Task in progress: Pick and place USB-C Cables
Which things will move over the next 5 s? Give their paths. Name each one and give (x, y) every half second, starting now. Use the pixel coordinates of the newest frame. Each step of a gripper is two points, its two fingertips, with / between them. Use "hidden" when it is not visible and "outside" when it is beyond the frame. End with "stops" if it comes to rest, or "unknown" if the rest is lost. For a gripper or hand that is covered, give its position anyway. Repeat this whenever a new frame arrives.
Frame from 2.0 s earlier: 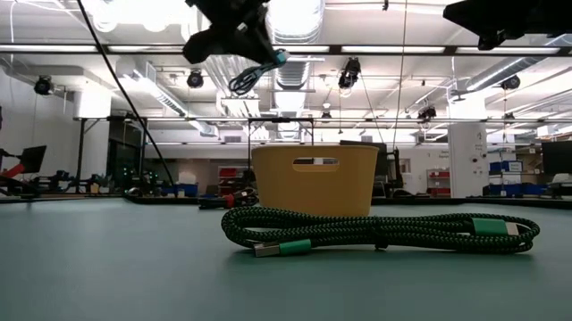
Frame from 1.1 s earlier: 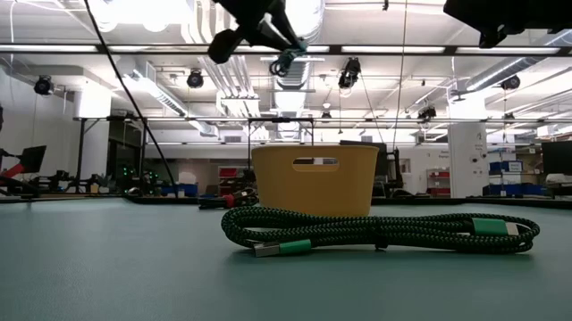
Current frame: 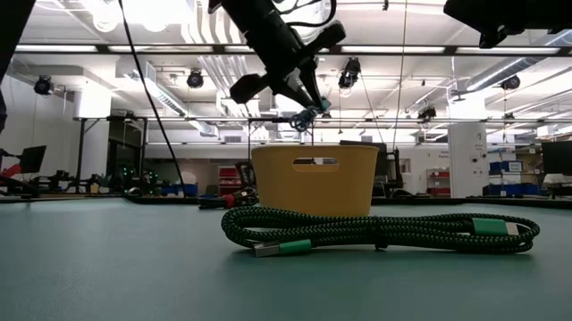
blue braided USB cable: (308, 116) (307, 124) (303, 139) (301, 152) (304, 156) (306, 160) (307, 164) stops
robot's left gripper: (317, 107)/(319, 105) (317, 115)/(318, 114) (304, 140)/(306, 139) (297, 152)/(299, 151) (310, 159)/(312, 158) (309, 165)/(311, 163) (309, 172)/(310, 171) stops

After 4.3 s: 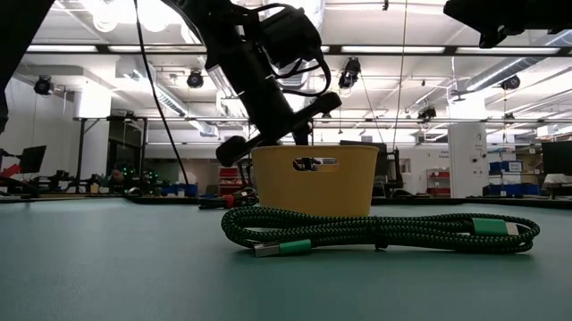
robot's left gripper: (309, 172)/(311, 171) (309, 172)/(311, 171) (308, 173)/(311, 171) (307, 173)/(312, 170) (307, 173)/(312, 170) (307, 173)/(312, 170) (307, 174)/(312, 170) (307, 174)/(312, 170) (301, 177)/(318, 167) (311, 148)/(328, 138) (302, 101)/(312, 97)

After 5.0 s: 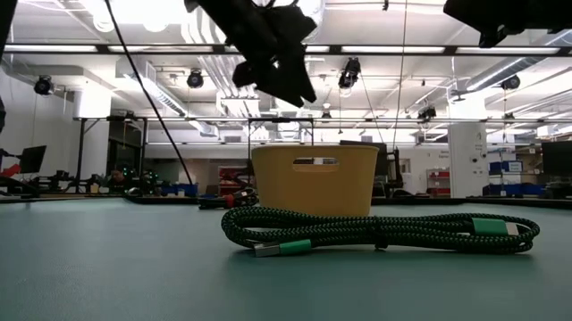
black cable with red strap: (229, 200) (229, 200) (229, 200) (229, 200) (229, 200) (229, 200) (229, 200) (227, 199) (215, 198) (210, 200) (211, 202)
robot's left gripper: (302, 101)/(312, 97) (290, 111)/(295, 112) (272, 128)/(277, 131) (245, 161)/(250, 166) (236, 174)/(241, 180) (226, 187)/(231, 192) (221, 195)/(227, 200) (221, 200)/(222, 200) (223, 182)/(223, 182) (223, 146)/(223, 146) (208, 181)/(222, 182)

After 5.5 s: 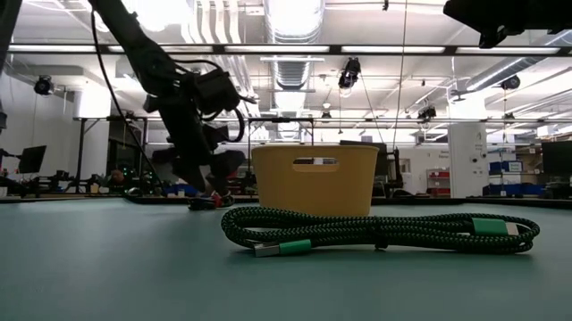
black cable with red strap: (211, 202) (212, 202) (208, 196) (233, 135) (267, 59) (280, 26) (283, 19) (286, 13) (278, 13) (264, 7) (259, 6)
robot's left gripper: (207, 191)/(224, 194) (209, 208)/(224, 210) (213, 206)/(218, 207) (232, 145)/(237, 145) (274, 51)/(279, 48) (288, 20)/(292, 15) (315, 2)/outside outside outside outside outside
robot's right gripper: (436, 24)/(435, 26) (436, 24)/(435, 26) (436, 24)/(435, 26) (436, 24)/(435, 26) (437, 21)/(436, 22) (438, 17)/(437, 18) outside outside outside outside outside

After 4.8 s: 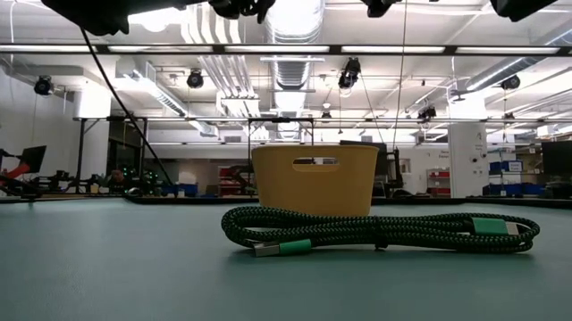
black cable with red strap: (257, 4) (261, 12) (263, 15) (265, 16) (266, 17) (275, 19) (291, 20) (308, 42) (320, 88) (318, 122) (315, 143)
robot's left gripper: outside outside outside outside outside (276, 7)/(283, 2) (237, 5)/(243, 1) outside outside outside outside
robot's right gripper: outside outside outside outside outside outside outside (278, 30)/(279, 32) (294, 104)/(296, 106) (286, 144)/(289, 145) (286, 160)/(290, 160)

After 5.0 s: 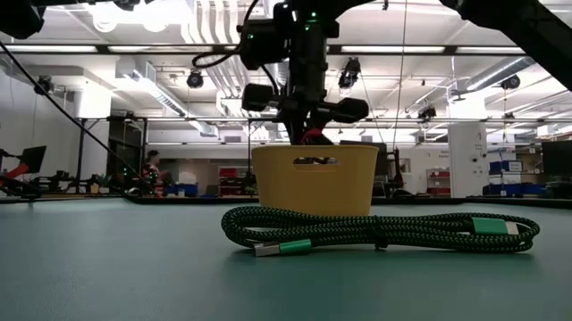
black cable with red strap: (315, 143) (315, 156) (314, 162) (314, 167) hidden hidden hidden hidden hidden hidden hidden
robot's right gripper: (286, 160)/(290, 160) (286, 169)/(289, 169) (285, 173)/(290, 174) (284, 178)/(294, 180) (288, 170)/(305, 173) (288, 134)/(305, 139) (298, 75)/(305, 80) (293, 16)/(296, 20) (315, 38)/(315, 40) (326, 78)/(324, 81) (345, 154)/(337, 156)

